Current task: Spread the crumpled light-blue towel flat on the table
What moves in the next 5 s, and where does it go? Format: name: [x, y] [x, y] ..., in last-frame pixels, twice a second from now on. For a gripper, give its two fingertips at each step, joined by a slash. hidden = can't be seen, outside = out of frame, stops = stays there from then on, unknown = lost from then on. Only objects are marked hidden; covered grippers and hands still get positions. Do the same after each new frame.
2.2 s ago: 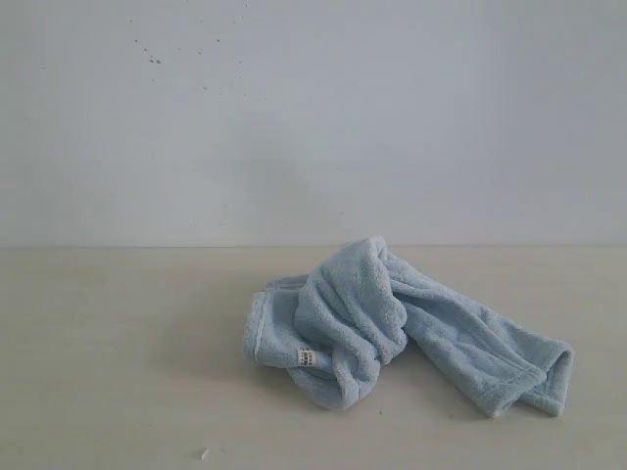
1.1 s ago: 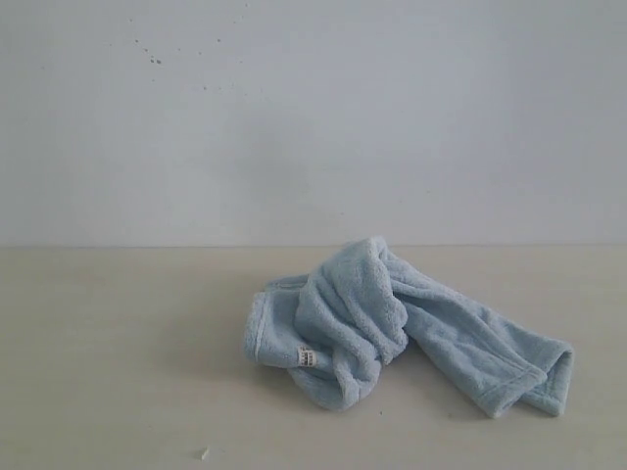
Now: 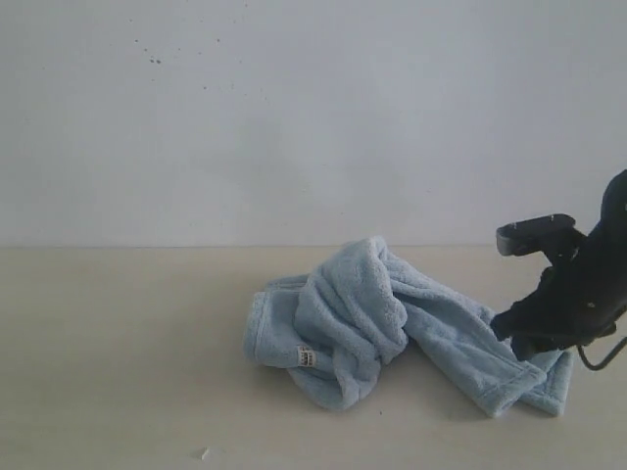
light-blue towel: [394, 331] [394, 331] [394, 331] [402, 330] [413, 346] [416, 362] [415, 368] stops
robot's right gripper: [514, 356]/[555, 345] [504, 396]/[541, 384] [513, 396]/[520, 393] [528, 340]/[532, 339] [547, 394]/[551, 393] [528, 435]/[565, 423] outside outside outside outside outside

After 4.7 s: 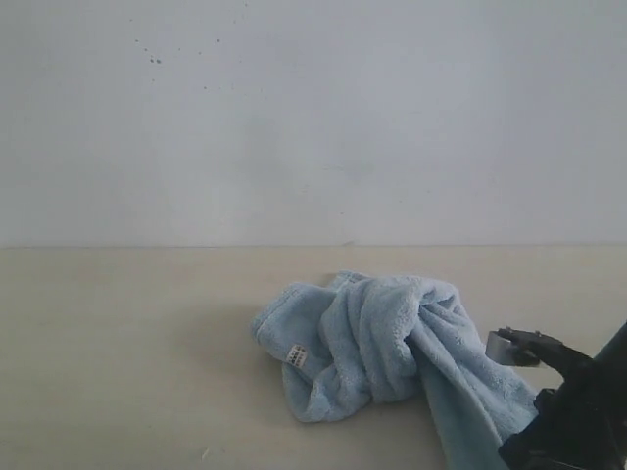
light-blue towel: [417, 370] [417, 370] [419, 370] [470, 356] [492, 354] [496, 354] [490, 363] [482, 374] stops
robot's left gripper: outside outside outside outside [279, 442]/[282, 445] [328, 451]/outside [368, 440]/outside [335, 387]/[377, 429] [355, 414]/[397, 457] [373, 407]/[408, 464] [405, 416]/outside
robot's right gripper: outside outside [534, 452]/[535, 452] outside outside outside outside outside [591, 357]/outside [585, 346]/[625, 336] [584, 346]/[625, 335]

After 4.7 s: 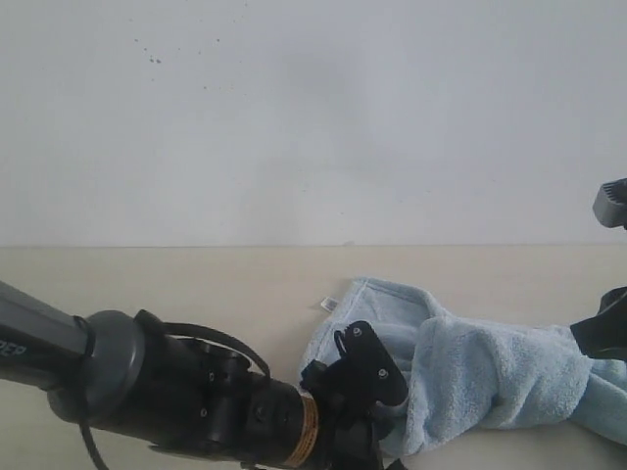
light-blue towel: [482, 374] [482, 373] [482, 372] [467, 379] [433, 412] [421, 429] [421, 429] [422, 429] [425, 430] [412, 430] [368, 429]
robot's left gripper: [391, 432]/outside [400, 421]/outside [414, 419]/[417, 423] [401, 291]/[405, 295] [295, 262]/[298, 265] [221, 284]/[260, 300] [260, 391]/[304, 433] outside outside [243, 301]/[248, 307] [140, 328]/[179, 356]
robot's right gripper: [585, 346]/[625, 335] [584, 345]/[624, 335] [582, 345]/[622, 335] [579, 344]/[620, 335] [570, 341]/[611, 332] [563, 359]/[602, 350] [559, 353]/[598, 345] [558, 350]/[598, 341] [557, 348]/[597, 340] [554, 342]/[593, 335] [544, 350]/[582, 341]

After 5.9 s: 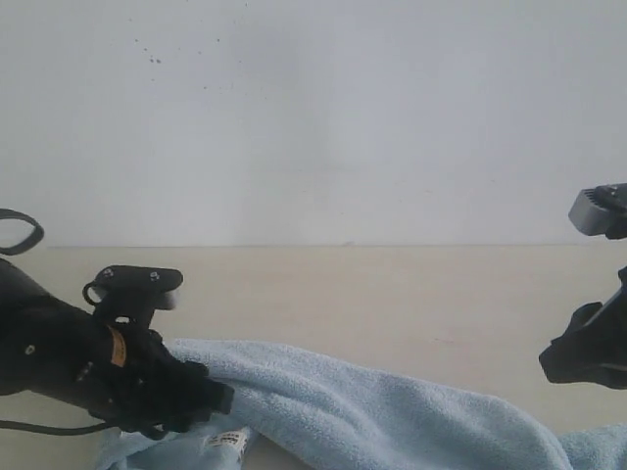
robot's left gripper: [160, 405]/[211, 413] [175, 406]/[230, 412] [211, 228]/[263, 218] [301, 387]/[333, 405] [193, 304]/[238, 304] [144, 361]/[194, 367] [133, 381]/[182, 395] [150, 414]/[200, 419] [175, 408]/[223, 413] [174, 409]/[198, 412] [181, 403]/[190, 404]
robot's right gripper: [544, 369]/[581, 359] [544, 362]/[581, 352] [540, 359]/[577, 349] [535, 364]/[572, 356] [530, 362]/[566, 354] [527, 360]/[563, 352] [527, 356]/[563, 348] [528, 351]/[564, 343] stops

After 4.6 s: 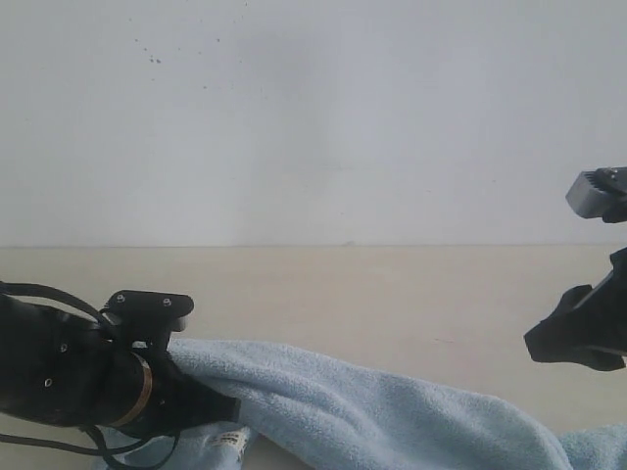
light-blue towel: [368, 429] [368, 429] [368, 429] [368, 429] [368, 429] [368, 429] [355, 429] [328, 429] stops
robot's left gripper: [178, 409]/[192, 411] [178, 392]/[187, 393] [149, 416]/[161, 418] [173, 409]/[222, 415] [167, 406]/[216, 412] [169, 401]/[187, 403] [122, 412]/[127, 412] outside outside outside/[19, 422] outside/[35, 426]
robot's right gripper: [529, 347]/[565, 339] [529, 348]/[564, 340] [528, 349]/[564, 341] [528, 353]/[563, 344] [528, 347]/[564, 339] [527, 346]/[563, 338] [526, 345]/[562, 337] [523, 342]/[559, 335] [520, 346]/[556, 339] [519, 348]/[554, 341] [514, 347]/[549, 340]

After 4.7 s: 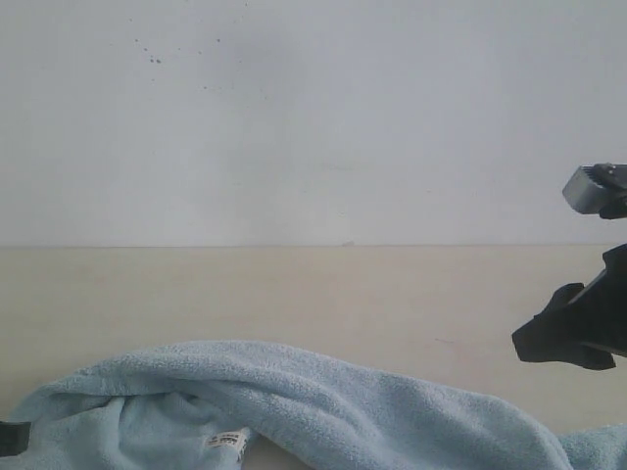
light-blue towel: [328, 429] [328, 429] [328, 429] [328, 429] [326, 425] [323, 418] [323, 416] [323, 416] [323, 416] [313, 392] [302, 367]
robot's left gripper: outside outside/[42, 437] outside/[15, 443] outside/[27, 456] [34, 422]/[40, 422] [22, 357]/[28, 357] [33, 348]/[40, 348] [40, 348]/[46, 348] [46, 349]/[52, 348] [64, 326]/[70, 326] [6, 212]/[12, 213]
robot's right gripper: [516, 346]/[552, 340] [514, 347]/[549, 340] [512, 345]/[546, 338] [512, 345]/[546, 338] outside/[603, 452] outside outside outside outside outside outside

